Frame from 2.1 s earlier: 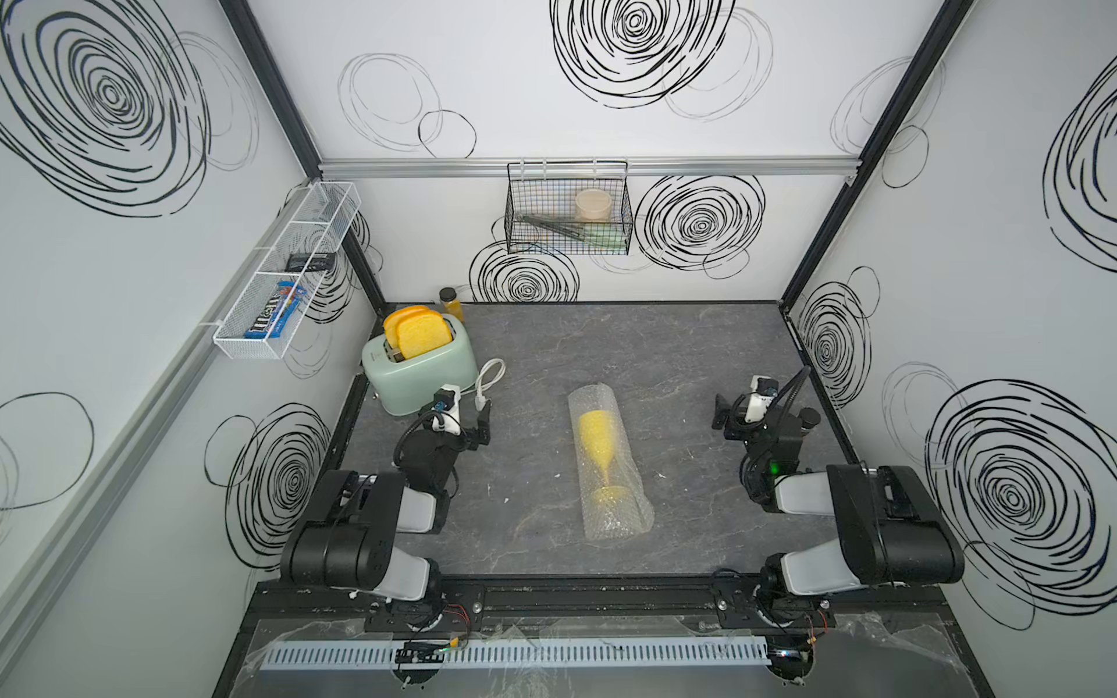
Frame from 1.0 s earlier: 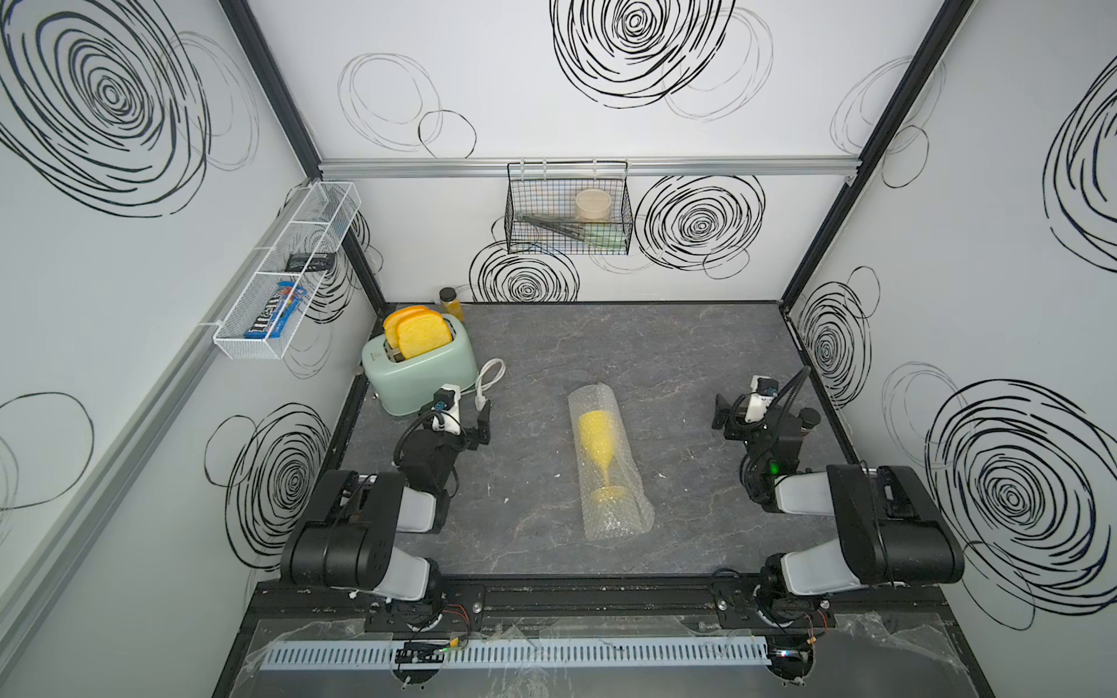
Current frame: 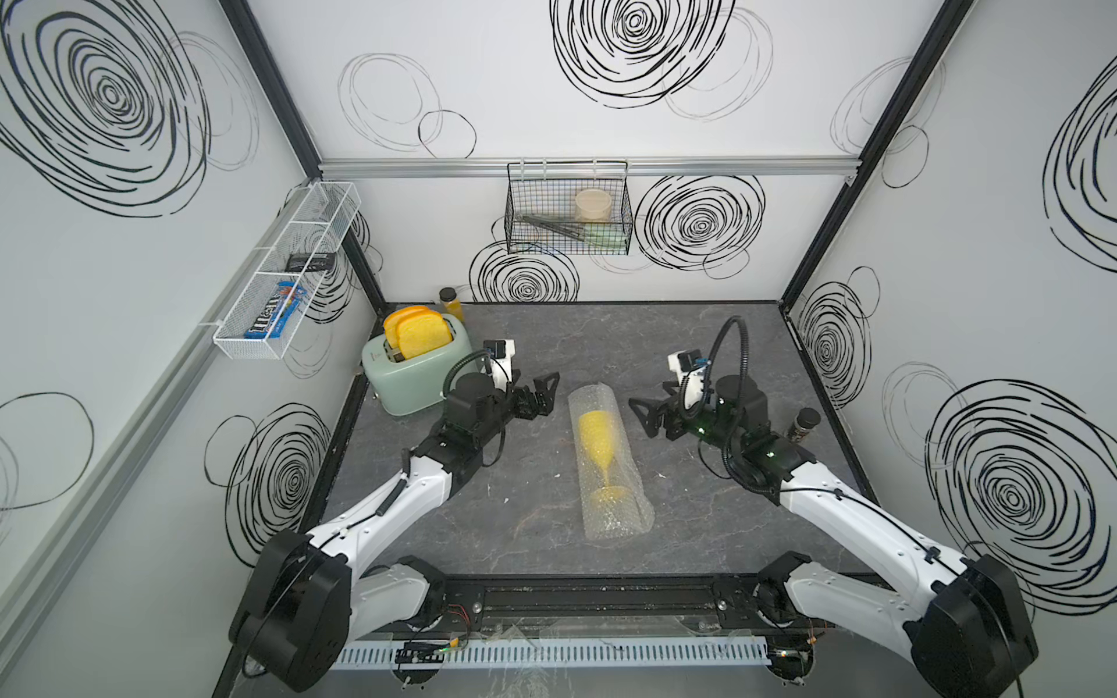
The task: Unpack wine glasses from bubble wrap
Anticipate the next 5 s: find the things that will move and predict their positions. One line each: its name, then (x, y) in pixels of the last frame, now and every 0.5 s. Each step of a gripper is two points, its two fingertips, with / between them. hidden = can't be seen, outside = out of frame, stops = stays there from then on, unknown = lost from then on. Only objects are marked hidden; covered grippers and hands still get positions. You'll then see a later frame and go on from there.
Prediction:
left gripper: (552, 400)/(558, 373) (547, 451)/(557, 420) (553, 472)/(565, 440) (578, 495)/(589, 466) (596, 497)/(606, 470) (598, 494)/(607, 468) (595, 496)/(606, 468) (597, 497)/(606, 469) (602, 492)/(611, 464) stops
right gripper: (628, 403)/(665, 384) (608, 453)/(627, 433) (604, 462)/(614, 446) (606, 460)/(615, 445) (613, 453)/(622, 440) (601, 457)/(613, 444) (606, 459)/(613, 447) (606, 462)/(611, 454) (609, 459)/(613, 452) (614, 457)/(616, 452) (627, 453)/(629, 448)

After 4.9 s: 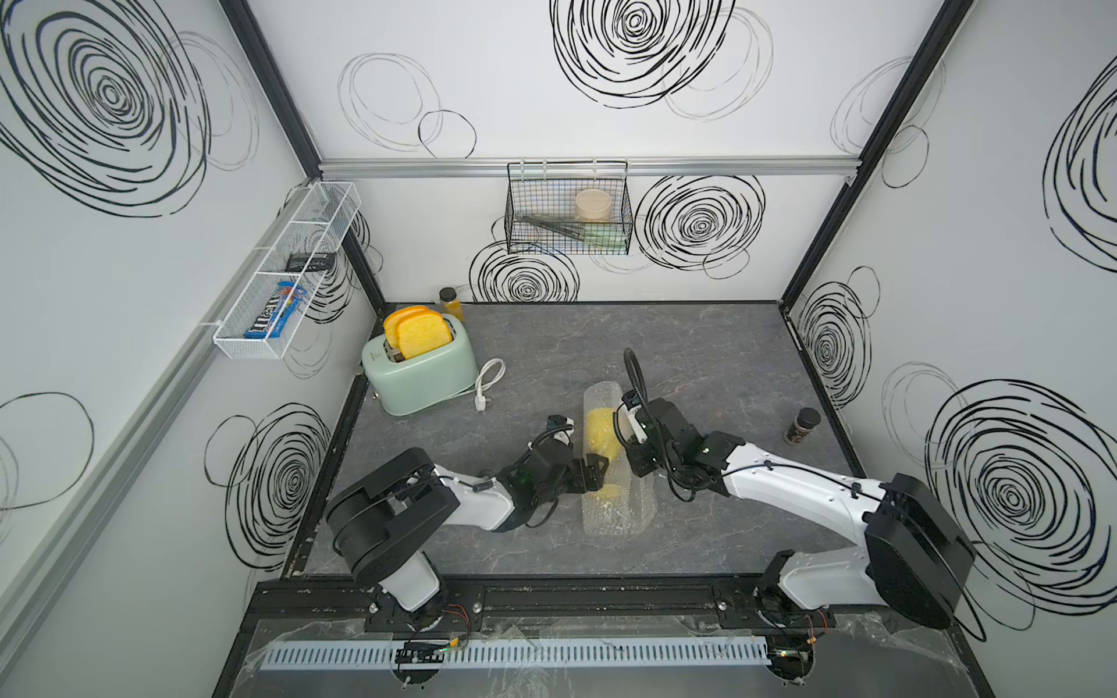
left gripper: (602, 483)/(609, 459) (602, 483)/(609, 459) (600, 482)/(607, 457) (594, 480)/(601, 457) (594, 473)/(604, 448) (641, 495)/(644, 478) (636, 498)/(638, 487) (582, 485)/(583, 477) (542, 486)/(544, 479) (537, 485)/(539, 478) (525, 488)/(528, 468)
right gripper: (627, 454)/(628, 448) (630, 452)/(632, 447) (640, 440)/(642, 435) (645, 447)/(646, 441) (649, 447)/(651, 441) (650, 447)/(651, 442) (651, 450)/(653, 444) (654, 453)/(656, 448) (659, 458)/(660, 453) (671, 453)/(674, 447) (649, 455)/(670, 445)

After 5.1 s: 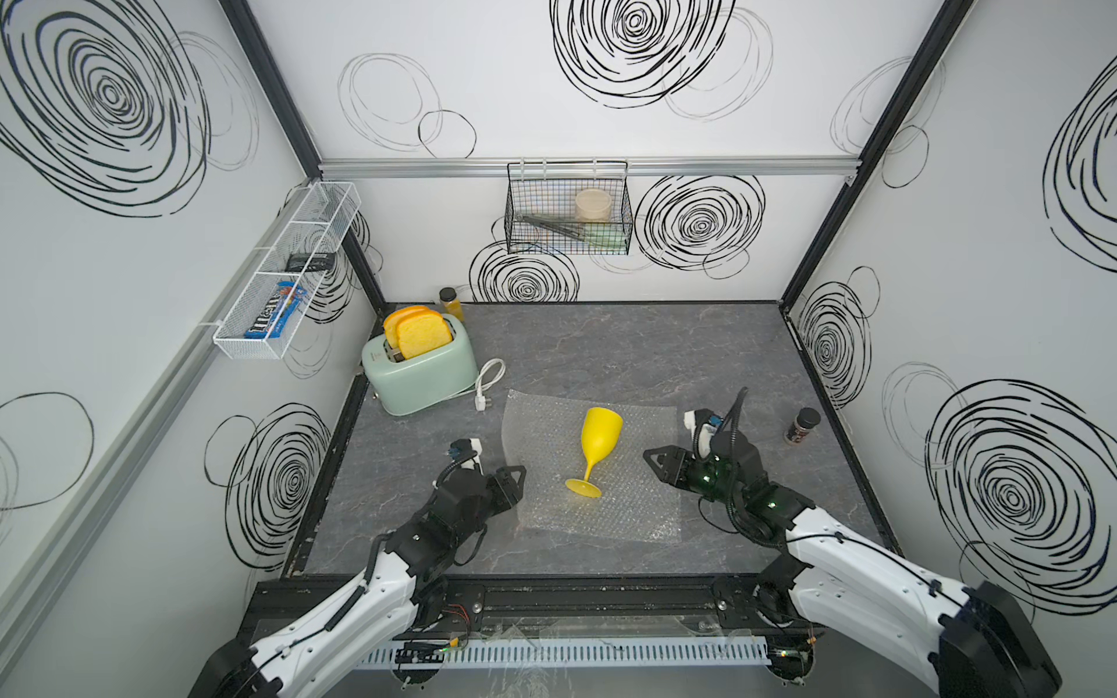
yellow wine glass: (597, 447) (597, 447) (595, 447) (597, 445) (605, 427) (658, 382) (722, 359) (720, 363) (726, 390) (724, 401) (714, 405)
left gripper: (522, 489)/(525, 466) (506, 469)/(506, 443) (510, 468)/(510, 441) (511, 468)/(511, 440) (511, 468)/(513, 441) (515, 469)/(517, 443) stops
right gripper: (642, 455)/(668, 445) (586, 464)/(606, 448) (577, 469)/(595, 454) (583, 468)/(592, 459) (589, 455)/(600, 449) (642, 408)/(652, 404) (709, 382)/(718, 380) (707, 385)/(716, 386) (709, 409)/(717, 413) (707, 417)/(715, 423) (701, 415)/(710, 426)

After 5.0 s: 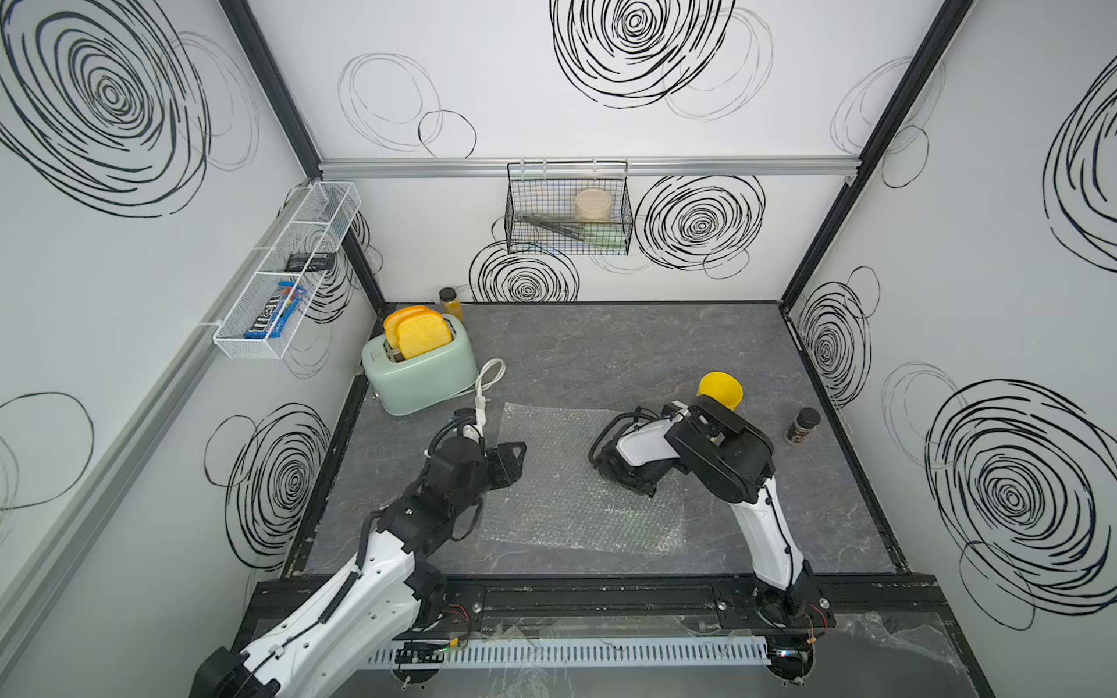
clear bubble wrap sheet: (585, 478) (603, 494) stops
left gripper: (522, 469)/(525, 441) (524, 469)/(527, 443) (520, 468)/(524, 440) (514, 462)/(517, 433) (502, 451)/(505, 421) (491, 427)/(488, 403) (460, 406)/(422, 401) (472, 403)/(427, 400) stops
right gripper: (702, 415)/(710, 426) (690, 404)/(710, 431) (657, 366)/(689, 385) (646, 307)/(683, 320) (638, 310)/(674, 303) (676, 389)/(708, 388) (736, 409)/(779, 409) (738, 408)/(779, 404) (732, 390)/(772, 380) stops

